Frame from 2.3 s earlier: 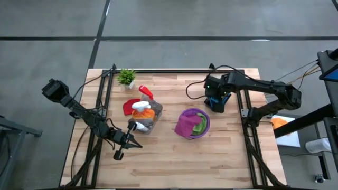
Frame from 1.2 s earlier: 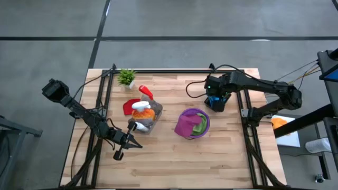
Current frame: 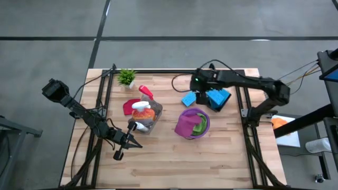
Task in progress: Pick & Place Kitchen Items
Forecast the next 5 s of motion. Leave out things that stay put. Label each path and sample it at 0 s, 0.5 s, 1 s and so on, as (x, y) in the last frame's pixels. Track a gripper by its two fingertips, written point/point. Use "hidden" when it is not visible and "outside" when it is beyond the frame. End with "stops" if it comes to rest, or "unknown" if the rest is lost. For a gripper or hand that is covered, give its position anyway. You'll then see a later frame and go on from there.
blue sponge: (189, 99) (189, 99) (189, 99) (189, 100) (187, 99) (177, 88) (193, 90) (216, 94) (213, 96) stops
robot's right gripper: (195, 94)/(196, 87) (189, 95)/(189, 89) (188, 97)/(188, 92) (191, 100)/(189, 95) (190, 95)/(190, 95) (181, 85)/(181, 85) (190, 83)/(190, 83) (220, 90)/(220, 90) (219, 95)/(219, 95) (219, 95)/(220, 94) (219, 98)/(224, 89)

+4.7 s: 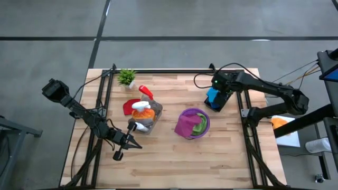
robot's left gripper: (143, 148)/(143, 148) (143, 148)/(143, 148) (143, 148)/(143, 148) (143, 148)/(143, 148) (140, 149)/(140, 149) (132, 144)/(132, 144) (132, 139)/(132, 139) (128, 135)/(128, 135) (125, 137)/(125, 137) (123, 141)/(123, 141) (123, 138)/(123, 138)
robot's right gripper: (219, 94)/(222, 90) (219, 100)/(223, 91) (218, 98)/(224, 90) (218, 97)/(223, 89) (201, 95)/(203, 84) (201, 114)/(201, 102) (197, 119)/(197, 106) (198, 123)/(197, 110) (198, 126)/(197, 113) stops

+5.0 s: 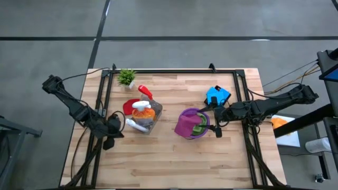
orange spray bottle: (143, 112) (145, 110) (146, 109) (148, 109) (149, 110) (149, 111) (149, 109) (148, 106) (149, 109) stops
small white bottle: (138, 126) (141, 125) (143, 125) (147, 125) (156, 124) stops
robot's left gripper: (123, 138)/(123, 138) (127, 121)/(128, 129) (127, 114)/(129, 122) (133, 114)/(135, 122) (140, 111)/(142, 121) (133, 111)/(135, 120) (128, 109)/(133, 115) (127, 105)/(132, 111) (131, 112)/(135, 117) (131, 104)/(133, 105) (127, 104)/(127, 104)

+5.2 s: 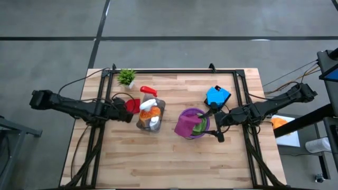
red cloth: (132, 107) (132, 107) (130, 114) (126, 128) (125, 130) (126, 134) (129, 138) (132, 143) (136, 147) stops
robot's left gripper: (126, 107)/(126, 107) (126, 110)/(126, 110) (124, 119)/(124, 119) (120, 137)/(120, 137) (117, 149)/(117, 149) (124, 138)/(124, 138) (124, 141)/(124, 141) (130, 151)/(130, 151) (139, 156)/(139, 156) (137, 154)/(137, 154) (134, 146)/(134, 146)
robot's right gripper: (200, 132)/(198, 119) (200, 132)/(198, 119) (200, 132)/(198, 119) (200, 132)/(198, 119) (200, 132)/(198, 119) (200, 132)/(198, 119) (200, 132)/(198, 119) (200, 133)/(198, 120) (196, 137)/(193, 124) (191, 148)/(187, 135) (183, 164)/(179, 150)

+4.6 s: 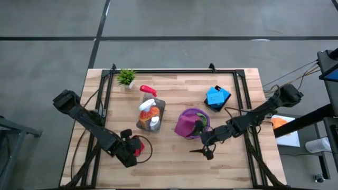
red cloth: (136, 147) (135, 147) (145, 151) (161, 150) (164, 153) (168, 156) (167, 157) (167, 157) (168, 164) (169, 174) (178, 160)
robot's left gripper: (137, 150)/(137, 150) (133, 145)/(133, 145) (141, 150)/(141, 150) (157, 148)/(157, 148) (168, 151)/(168, 151) (173, 153)/(173, 153) (166, 148)/(166, 148) (159, 142)/(159, 142) (158, 142)/(158, 142) (158, 146)/(158, 146) (151, 146)/(151, 146)
robot's right gripper: (190, 151)/(186, 138) (182, 163)/(178, 150) (181, 159)/(180, 154) (181, 160)/(181, 159) (180, 158)/(179, 156) (182, 163)/(179, 154) (179, 167)/(175, 159) (177, 164)/(173, 157) (175, 159)/(175, 159) (175, 166)/(175, 166) (177, 174)/(177, 173)

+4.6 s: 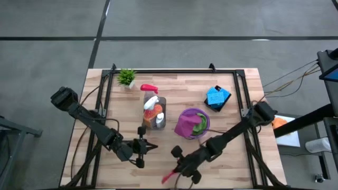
red cloth: (170, 176) (180, 156) (191, 137) (193, 129) (191, 128) (193, 128) (190, 128) (188, 128) stops
purple bowl: (194, 123) (194, 123) (194, 123) (194, 123) (193, 123) (193, 121) (189, 122) (186, 123) stops
green cloth: (199, 124) (199, 124) (199, 124) (199, 124) (199, 124) hidden hidden hidden (189, 121) stops
robot's left gripper: (158, 146)/(158, 146) (149, 146)/(149, 146) (145, 143)/(145, 143) (145, 143)/(145, 143) (145, 143)/(145, 143) (145, 143)/(145, 143) (145, 143)/(145, 143) (145, 143)/(145, 143) (145, 143)/(145, 143) (143, 146)/(143, 146) (131, 137)/(131, 137)
robot's right gripper: (174, 171)/(174, 170) (179, 172)/(179, 172) (188, 147)/(188, 146) (197, 119)/(197, 119) (194, 126)/(194, 126) (194, 125)/(194, 125) (192, 123)/(192, 123) (192, 123)/(191, 119) (189, 127)/(187, 115) (192, 135)/(188, 120) (206, 154)/(198, 139)

